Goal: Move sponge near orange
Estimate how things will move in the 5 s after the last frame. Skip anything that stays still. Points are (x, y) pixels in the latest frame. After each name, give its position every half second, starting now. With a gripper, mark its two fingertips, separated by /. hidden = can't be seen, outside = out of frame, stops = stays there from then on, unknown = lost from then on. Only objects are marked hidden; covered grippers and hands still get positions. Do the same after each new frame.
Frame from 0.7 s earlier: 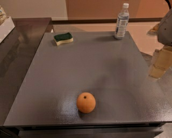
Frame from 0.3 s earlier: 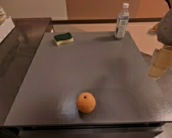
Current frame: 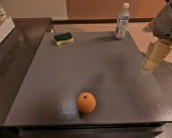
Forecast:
robot gripper: (145, 72)/(144, 63) (128, 59)/(128, 52) (112, 51)/(113, 45) (98, 46)/(99, 41) (85, 43)/(86, 38) (79, 41)/(80, 36) (73, 41)/(74, 35) (67, 40)/(68, 35) (62, 42)/(64, 36) (59, 44)/(61, 38) (59, 46)/(59, 38)

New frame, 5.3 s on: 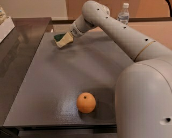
green and yellow sponge: (63, 39) (63, 39) (63, 39) (63, 39) (66, 38) (70, 38) (73, 42) (76, 49) (77, 57) (77, 65) (78, 73)
robot gripper: (59, 46)/(59, 38) (60, 47)/(59, 38) (63, 43)/(62, 36) (65, 42)/(63, 36) (68, 41)/(66, 34) (73, 42)/(70, 35) (76, 47)/(73, 39) (79, 54)/(76, 45) (81, 62)/(77, 53) (81, 71)/(78, 61) (82, 79)/(79, 69)

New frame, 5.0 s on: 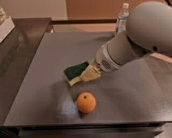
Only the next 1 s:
green and yellow sponge: (78, 73) (81, 75) (84, 78)
robot gripper: (82, 79)/(79, 69) (85, 81)/(82, 71) (88, 83)/(84, 73)

